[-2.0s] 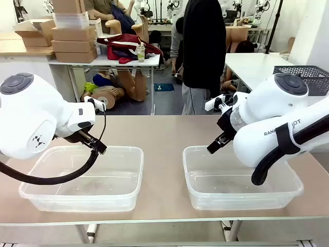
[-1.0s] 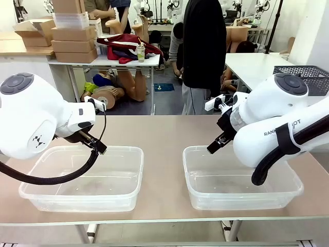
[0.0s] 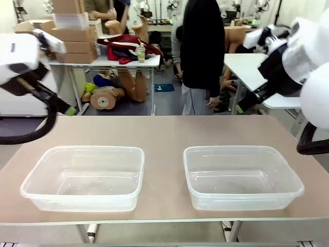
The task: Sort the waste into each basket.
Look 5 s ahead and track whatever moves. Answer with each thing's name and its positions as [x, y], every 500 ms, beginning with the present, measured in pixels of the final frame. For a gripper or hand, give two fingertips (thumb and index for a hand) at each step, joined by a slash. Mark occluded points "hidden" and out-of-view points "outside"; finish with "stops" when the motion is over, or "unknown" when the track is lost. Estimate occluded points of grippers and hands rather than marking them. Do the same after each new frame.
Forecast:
dark gray perforated basket: hidden [305, 82] [305, 82] [291, 95] [272, 119] [268, 124] stops
crushed red can: hidden hidden [302, 85] [277, 96] [257, 118] [253, 122] [253, 122] [253, 122] [258, 122] [263, 122] [267, 122]
crushed black can: hidden hidden hidden [298, 103] [283, 121] [280, 125] [280, 125] [280, 126] [278, 127] [276, 128] [275, 129]
dented red can: hidden hidden [300, 80] [275, 89] [254, 110] [250, 115] stops
clear plastic bottle: hidden hidden [307, 78] [289, 89] [270, 108] [267, 112] [267, 112] [265, 114] [266, 114] stops
hand on the left: outside outside [192, 109]/[187, 110] [190, 108]/[186, 110] [189, 105]/[187, 108] [185, 105]/[183, 108] [221, 75]/[224, 77] [260, 105]/[257, 112] [258, 107]/[254, 113] [256, 108]/[252, 114] [254, 109]/[250, 114]
hand on the right: [207, 106]/[211, 108] [267, 57]/[271, 57] [289, 68]/[294, 67] [291, 77]/[297, 78] [281, 97]/[289, 100] [275, 95]/[282, 98] [262, 106]/[272, 110] [264, 117]/[284, 123] [263, 116]/[281, 122] [262, 115]/[278, 121] [262, 113]/[275, 120]
robot's left gripper: [70, 112]/[51, 97] [56, 109]/[50, 102] outside outside outside outside outside outside [2, 146]/outside [37, 148]/[16, 141] [38, 148]/[18, 141]
robot's right gripper: [262, 95]/[238, 108] [255, 86]/[240, 81] outside [316, 73]/[328, 45] [322, 74]/outside [315, 76]/[325, 49] [214, 89]/[201, 71] [178, 117]/[159, 110] [169, 128]/[145, 122] [148, 167]/[116, 166] [147, 165]/[115, 164]

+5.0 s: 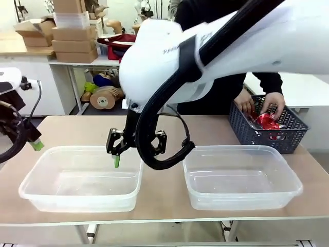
clear plastic tub: [83, 178] [83, 178] [83, 178] [83, 178] [83, 178] [82, 177] [80, 168] [76, 149] [80, 151] [108, 143] [136, 138]
crushed red can: [267, 122] [275, 132] [275, 132] [275, 132] [272, 129] [268, 125] [265, 122] [263, 121] [261, 123] [260, 122] [260, 121]
crushed black can: [275, 129] [268, 128] [267, 127] [267, 126] [268, 127] [268, 129] [271, 129] [277, 129] [272, 129] [267, 129] [266, 129]
dented red can: [250, 116] [251, 115] [251, 117] [251, 118] [252, 119] [252, 120] [252, 121] [253, 122] [253, 121] [253, 122] hidden
clear plastic bottle: [268, 112] [267, 113] [266, 113] [267, 115] [270, 116] [273, 118] [275, 118] [274, 118] [273, 118] [273, 116] [270, 114]
hand on the left: [254, 109]/[250, 114] [274, 112]/[277, 126] [268, 107]/[265, 117] [279, 109]/[281, 120] [276, 110]/[277, 122] [268, 112]/[266, 122] [263, 110]/[260, 119] [261, 107]/[262, 115] [261, 109]/[261, 119] [263, 112]/[264, 121] outside
hand on the right: [262, 113]/[275, 120] [263, 105]/[272, 109] [267, 105]/[273, 112] [261, 103]/[269, 110] [260, 107]/[269, 113] [262, 111]/[270, 118] [264, 114]/[274, 120] [267, 114]/[279, 119] [267, 119]/[278, 125] [265, 111]/[277, 114] [264, 109]/[276, 114]
robot's left gripper: [38, 148]/[18, 141] [48, 166]/[29, 160] [50, 177]/[31, 172] [44, 175]/[42, 175] [46, 176]/[40, 174] [43, 175]/[41, 175] [39, 170]/[38, 170] [29, 141]/[28, 141] [32, 152]/[30, 151] [66, 138]/[64, 138] [100, 134]/[98, 134]
robot's right gripper: [147, 165]/[115, 164] [155, 176]/[126, 175] [151, 178]/[122, 178] [140, 183]/[135, 184] [143, 184]/[133, 184] [139, 184]/[137, 184] [140, 178]/[137, 178] [143, 146]/[139, 146] [142, 153]/[139, 153] [181, 141]/[178, 140] [215, 147]/[211, 146]

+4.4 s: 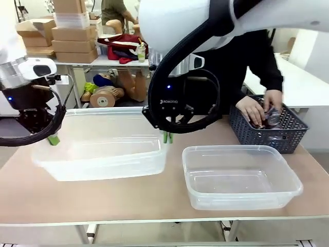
clear plastic tub: [102, 144] [130, 139] [158, 135] [170, 134] stops
crushed red can: [260, 122] [260, 121] [260, 120] [260, 117] [260, 113] [251, 111] [211, 119] [170, 127] [169, 144] [170, 150] [171, 151]
crushed black can: [267, 129] [266, 129] [265, 129] [264, 128] [264, 127] [263, 127] hidden hidden [201, 65] [185, 117] [186, 138]
clear plastic bottle: [273, 117] [271, 115] [268, 113] [267, 112] [265, 112] stops
hand on the left: [263, 112]/[264, 121] outside outside outside outside outside outside [186, 112]/[168, 116] [193, 75]/[189, 84] [188, 88]/[184, 96] [214, 80]/[211, 87]
hand on the right: [266, 111]/[278, 114] [264, 109]/[276, 114] [262, 107]/[275, 114] [261, 106]/[273, 114] [260, 106]/[270, 115] [259, 105]/[268, 115] outside outside [261, 105]/[268, 113] [259, 112]/[266, 120] outside
robot's left gripper: [56, 142]/[55, 142] [95, 133]/[93, 132] [119, 132]/[117, 132] [122, 128]/[120, 128] stops
robot's right gripper: [171, 141]/[167, 141] [210, 146]/[207, 145] [229, 142]/[225, 142] stops

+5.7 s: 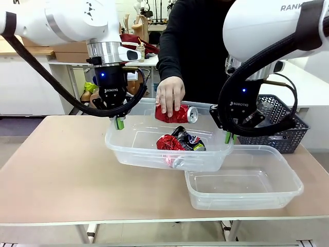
clear plastic tub: [169, 135] [169, 135] [169, 135] [170, 129] [170, 120] [171, 109] [171, 102] [172, 102] stops
crushed red can: [171, 151] [170, 151] [170, 151] [170, 144] [171, 134] [172, 122] [173, 114] stops
crushed black can: [189, 140] [195, 151] [195, 151] [195, 145] [195, 135] [196, 122] [196, 114] stops
dented red can: [176, 114] [176, 135] [176, 135] [176, 130] [176, 121] [175, 110] [175, 103] stops
hand on the left: [182, 101]/[177, 111] [192, 91]/[192, 96] [180, 90]/[181, 95] [155, 81]/[161, 102] [144, 78]/[153, 103] [142, 80]/[154, 101] stops
hand on the right: outside outside [215, 74]/[216, 78] [216, 74]/[211, 92] [214, 77]/[205, 99] [209, 82]/[198, 101] [207, 85]/[194, 102] stops
robot's left gripper: [121, 129]/[119, 129] [121, 129]/[119, 129] [121, 129]/[119, 129] [121, 129]/[120, 129] [128, 104]/[126, 104] [132, 99]/[130, 99] [132, 98]/[130, 98] [132, 98]/[130, 98] [134, 98]/[128, 99] [139, 94]/[122, 96] [143, 86]/[121, 89]
robot's right gripper: [231, 143]/[227, 142] [231, 143]/[227, 142] [231, 143]/[227, 142] [230, 143]/[227, 142] [225, 114]/[222, 114] [221, 103]/[218, 103] [221, 102]/[218, 101] [221, 102]/[218, 101] [232, 98]/[208, 96] [229, 96]/[209, 94] [232, 97]/[206, 93]

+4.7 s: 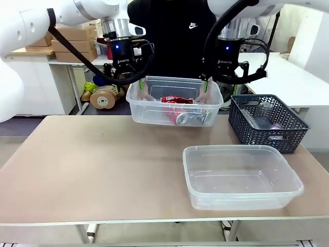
clear plastic tub: [175, 101] [173, 101] [174, 101] [175, 101] [160, 97] [106, 98] [61, 121] [61, 126] stops
crushed red can: [177, 113] [175, 113] [176, 113] [178, 114] [178, 114] hidden [77, 117] [78, 121] stops
crushed black can: [196, 114] [194, 114] [195, 114] [196, 114] [197, 114] hidden [60, 127] [59, 132] stops
dented red can: [177, 102] [175, 102] [176, 102] [177, 103] [177, 104] hidden [65, 116] [65, 120] stops
hand on the left: [143, 80]/[155, 99] [141, 81]/[153, 100] [142, 80]/[155, 100] [141, 78]/[153, 101] [127, 75]/[132, 96] [85, 80]/[85, 91] [53, 102]/[61, 102] [99, 105]/[97, 108] outside [262, 114]/[264, 123] [254, 113]/[247, 118]
hand on the right: [208, 82]/[195, 101] [204, 83]/[192, 101] [204, 83]/[193, 101] [205, 80]/[194, 101] [191, 75]/[183, 98] [173, 77]/[169, 95] [186, 99]/[188, 104] [201, 108]/[205, 111] [220, 87]/[219, 91] [249, 98]/[257, 109] [261, 113]/[273, 120]
robot's left gripper: [141, 91]/[121, 93] [143, 87]/[121, 90] [144, 88]/[122, 91] [150, 83]/[127, 87] [167, 98]/[138, 107] [168, 115]/[139, 124] [191, 135]/[162, 143] [200, 163]/[173, 168] [203, 172]/[175, 175] [193, 177]/[177, 178] [184, 179]/[184, 179]
robot's right gripper: [231, 95]/[207, 92] [233, 98]/[207, 95] [233, 97]/[206, 93] [240, 91]/[212, 87] [308, 128]/[271, 122] [317, 141]/[279, 135] [315, 159]/[278, 155] [306, 172]/[274, 170] [298, 185]/[269, 181] [290, 185]/[272, 182] [285, 182]/[275, 181]

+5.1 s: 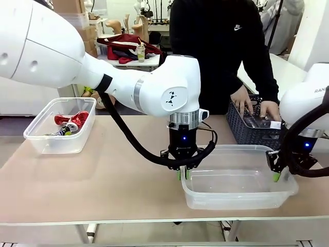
clear plastic tub: [238, 177] [236, 176] [237, 159] [219, 134] [192, 125] [178, 123] stops
clear plastic bottle: [260, 117] [259, 109] [257, 113] hidden hidden [252, 111] [252, 111] [244, 104] [215, 78] [184, 102] [191, 123]
small clear plastic tray: [256, 125] [257, 123] [257, 123] hidden hidden [261, 123] [260, 123] [260, 124] [264, 124] [264, 122] [264, 100]
hand on the left: [252, 113]/[243, 117] [254, 116]/[246, 122] [261, 112]/[255, 118] [255, 109]/[250, 118] outside outside outside outside [212, 64]/[211, 84] [196, 93]/[177, 108] [200, 92]/[197, 104]
hand on the right: [262, 116]/[275, 121] [260, 103]/[272, 118] [258, 105]/[273, 115] [255, 99]/[265, 105] [259, 101]/[267, 108] [256, 103]/[266, 110] [256, 106]/[268, 115] [256, 108]/[272, 118] [253, 104]/[272, 117] [256, 109]/[275, 121] [256, 85]/[267, 92]
robot's left gripper: [185, 179]/[183, 179] [183, 178]/[180, 178] [181, 159]/[180, 159] [161, 129]/[159, 129] [131, 116]/[129, 116] [130, 124]/[129, 124] stops
robot's right gripper: [280, 182]/[280, 182] [281, 182]/[279, 181] [288, 173]/[286, 172] [278, 144]/[276, 144] [236, 125]/[234, 125] [227, 129]/[225, 128] stops

